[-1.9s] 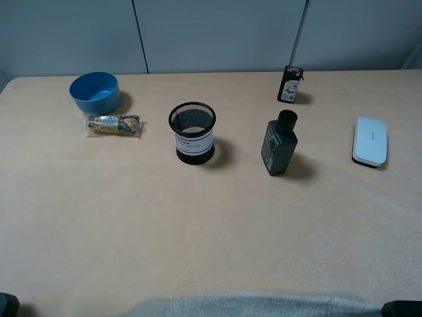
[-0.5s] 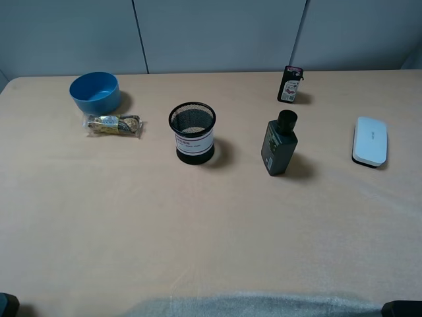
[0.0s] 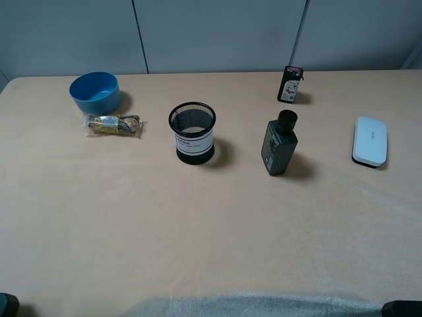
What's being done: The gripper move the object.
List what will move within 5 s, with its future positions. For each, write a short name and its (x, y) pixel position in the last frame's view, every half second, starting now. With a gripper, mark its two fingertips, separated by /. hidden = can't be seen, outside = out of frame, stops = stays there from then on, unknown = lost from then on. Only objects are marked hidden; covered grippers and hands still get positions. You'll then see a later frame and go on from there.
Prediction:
black robot gripper: outside outside outside outside (29, 63)/(0, 50) (97, 78)/(68, 63) (165, 92)/(139, 74) (186, 106)/(161, 87) (192, 123)/(167, 104) (197, 137)/(172, 119) (200, 136)/(173, 118)

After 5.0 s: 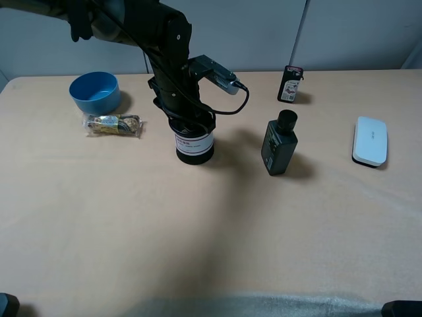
black mesh pen holder with white label: (193, 133) (193, 133) (193, 133) (194, 134) (195, 135) (195, 122) (175, 80) (124, 43) (74, 7) (27, 52) (36, 90)
black robot gripper: (200, 136)/(173, 118) (199, 136)/(174, 119) (196, 139)/(177, 125) (190, 135)/(180, 127) (185, 130)/(181, 127) (183, 118)/(179, 115) (163, 79)/(158, 76) outside outside (3, 61)/(0, 61) (15, 98)/(9, 98)

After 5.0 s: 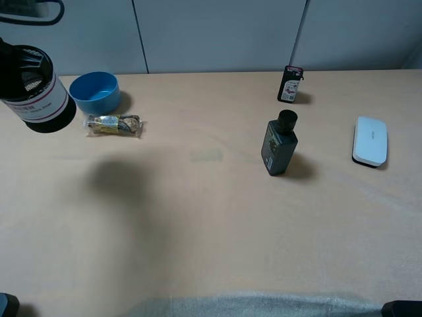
black mesh pen holder with white label: (36, 90) (52, 104) (68, 118) (81, 129) (82, 131) (84, 133) (85, 135) stops
black robot gripper: (15, 98)/(9, 98) (33, 112)/(28, 112) (52, 126)/(46, 126) (67, 138)/(62, 138) (69, 140)/(63, 140) (70, 142)/(65, 142) (74, 143)/(64, 144) (80, 142)/(59, 144) (86, 141)/(55, 145) (87, 141)/(54, 145) (85, 134)/(51, 137)

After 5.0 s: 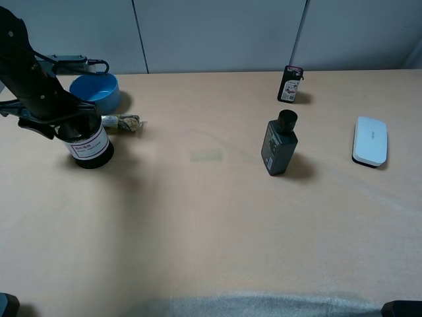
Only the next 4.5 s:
black robot gripper: (86, 135)/(52, 139) (74, 112)/(35, 114) (44, 80)/(0, 82) outside outside outside outside outside outside outside

